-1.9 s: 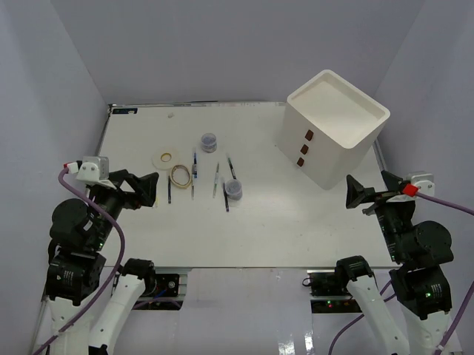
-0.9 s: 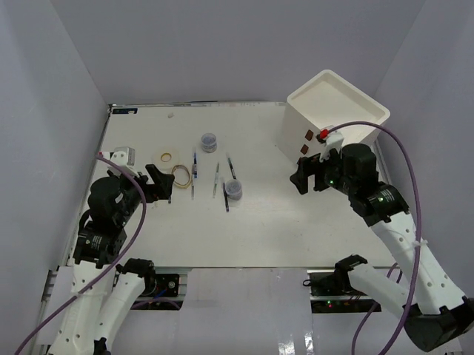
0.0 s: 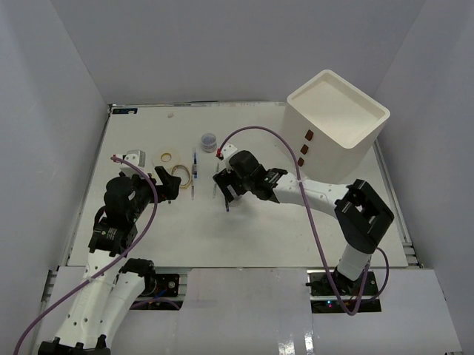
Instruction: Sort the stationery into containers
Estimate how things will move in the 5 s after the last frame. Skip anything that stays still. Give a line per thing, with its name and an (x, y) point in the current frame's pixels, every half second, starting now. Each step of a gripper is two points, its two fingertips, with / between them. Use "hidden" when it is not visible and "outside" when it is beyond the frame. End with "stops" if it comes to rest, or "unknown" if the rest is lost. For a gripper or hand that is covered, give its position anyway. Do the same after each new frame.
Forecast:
clear tub of paper clips: (234, 189) (234, 189) hidden hidden hidden hidden hidden (330, 91) stops
robot's left gripper: (157, 179)/(180, 178) (157, 179)/(180, 178) (157, 179)/(180, 178) (158, 179)/(181, 178) (159, 180)/(182, 179) (160, 180)/(183, 179) (155, 182)/(177, 178) (135, 199)/(156, 185) (128, 194)/(147, 179) (133, 192)/(150, 180) (138, 186)/(152, 177)
robot's right gripper: (225, 190)/(242, 176) (225, 195)/(241, 182) (231, 182)/(244, 172) (295, 79)/(317, 74) (323, 92)/(342, 90) (320, 90)/(338, 89) (318, 87)/(345, 84) (289, 147)/(312, 140) (285, 171)/(306, 162) (284, 174)/(304, 165) (283, 177)/(303, 167)

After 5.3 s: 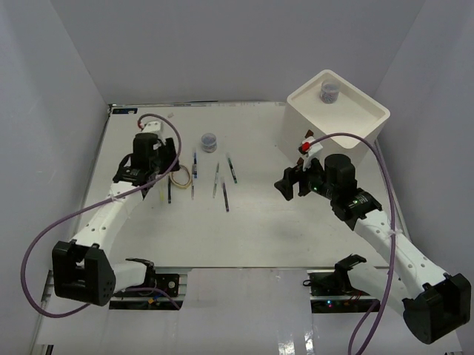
clear tub of paper clips: hidden hidden (236, 186) (242, 184) (244, 185) (244, 184) (253, 173) (267, 158) hidden hidden hidden
robot's left gripper: (161, 162)/(178, 160) (222, 165)/(234, 179) (231, 176)/(238, 193) (238, 174)/(243, 192) (240, 177)/(245, 194) (240, 177)/(244, 194) (232, 163)/(243, 187) (188, 147)/(212, 158) (163, 162)/(188, 163) stops
robot's right gripper: (275, 183)/(293, 171) (257, 181)/(272, 165) (250, 187)/(261, 166) (248, 200)/(253, 175) (241, 201)/(245, 174) (241, 193)/(244, 177) (247, 188)/(253, 174) (285, 139)/(299, 131) (334, 105)/(350, 104) (338, 107)/(353, 108) (329, 107)/(355, 107)

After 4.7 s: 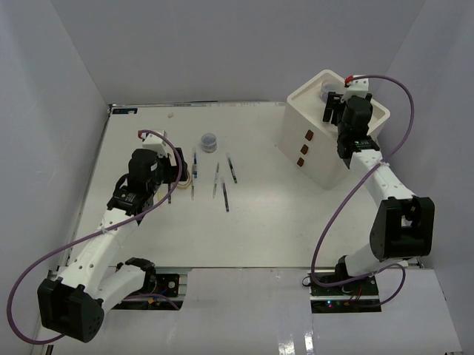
clear tub of paper clips: (209, 143) (209, 143) (209, 143) (209, 143) (209, 143) hidden hidden hidden (230, 165) (229, 176) (228, 177)
robot's left gripper: (161, 164)/(185, 164) (171, 163)/(194, 165) (187, 144)/(208, 144) (194, 135)/(214, 136) (199, 135)/(219, 138) (200, 139)/(218, 142) (204, 140)/(218, 143) (224, 129)/(235, 141) (228, 159)/(235, 175) (228, 170)/(234, 187) (227, 170)/(233, 187)
robot's right gripper: (332, 105)/(354, 106) (332, 105)/(359, 104) (316, 136)/(342, 129) (312, 147)/(336, 138) (310, 150)/(334, 140) (309, 150)/(333, 140) (303, 155)/(326, 143) (268, 184)/(282, 163) (247, 195)/(256, 172) (230, 191)/(237, 165) (227, 195)/(233, 170)

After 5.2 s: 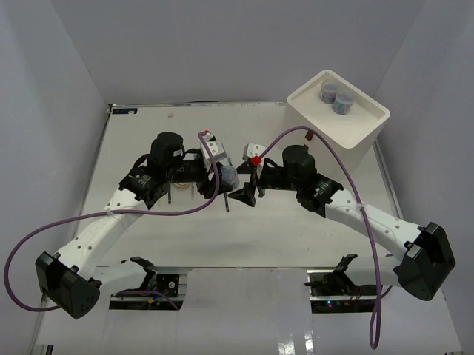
clear tub of paper clips: (228, 177) (232, 175) (244, 167) (275, 147) (330, 122) hidden hidden (349, 118) stops
robot's left gripper: (227, 171)/(233, 188) (227, 171)/(233, 188) (225, 165)/(233, 188) (190, 146)/(213, 161) (163, 147)/(190, 150) stops
robot's right gripper: (227, 194)/(233, 172) (228, 191)/(232, 174) (235, 191)/(241, 177) (272, 152)/(285, 143) (333, 127)/(351, 126) (339, 123)/(358, 124) (334, 116)/(363, 117) (289, 143)/(316, 137) (294, 133)/(313, 138) (301, 134)/(315, 139) (311, 137)/(311, 137)

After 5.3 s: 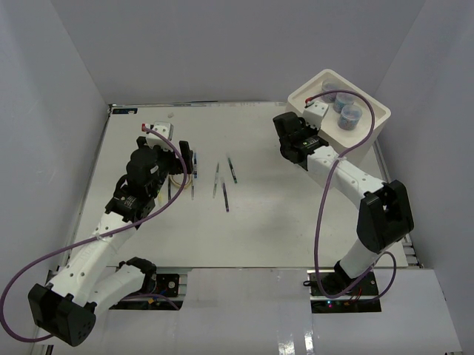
white drawer with brown handle: (313, 132) (309, 136) (305, 139) stops
clear pen with green tip: (216, 180) (216, 180) (216, 180) (216, 180) (216, 180) (216, 180) hidden (199, 179) stops
robot's left gripper: (165, 147)/(191, 151) (165, 147)/(191, 150) (165, 147)/(191, 151) (161, 156)/(187, 156) (160, 166)/(185, 164) (149, 166)/(175, 163) stops
robot's right gripper: (309, 137)/(309, 137) (296, 146)/(296, 146) (288, 152)/(289, 152) (272, 157)/(296, 159) (244, 187)/(265, 180) (220, 192)/(235, 185) (223, 193)/(228, 191) (239, 179)/(239, 178) (294, 123)/(295, 122) (285, 133)/(303, 116) (226, 140)/(246, 126)

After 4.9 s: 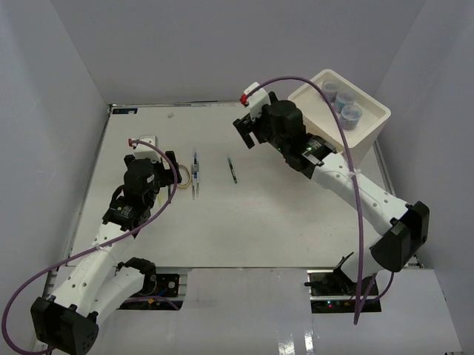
dark blue pen: (169, 188) (169, 188) (169, 188) (169, 188) (169, 188) (169, 188) (169, 188) (169, 188) (171, 181) (187, 169) (219, 159)
clear pen with green tip: (198, 178) (198, 178) (198, 178) (198, 178) (198, 178) (198, 178) (198, 178) (198, 178) (201, 179) (210, 179) (220, 178)
robot's left gripper: (150, 165)/(176, 163) (149, 165)/(175, 163) (150, 166)/(176, 163) (150, 166)/(176, 163) (151, 167)/(176, 165) (153, 169)/(178, 167) (160, 185)/(180, 182) (164, 194)/(174, 192) (171, 192)/(172, 191) (192, 167)/(193, 167) (223, 167)/(224, 168)
robot's right gripper: (243, 128)/(264, 111) (228, 165)/(244, 157) (227, 167)/(235, 164) (235, 166)/(236, 166) (276, 116)/(276, 115) (290, 132)/(306, 118) (281, 146)/(305, 129) (271, 175)/(291, 159) (271, 175)/(291, 159) (258, 174)/(275, 160) (227, 149)/(243, 137)

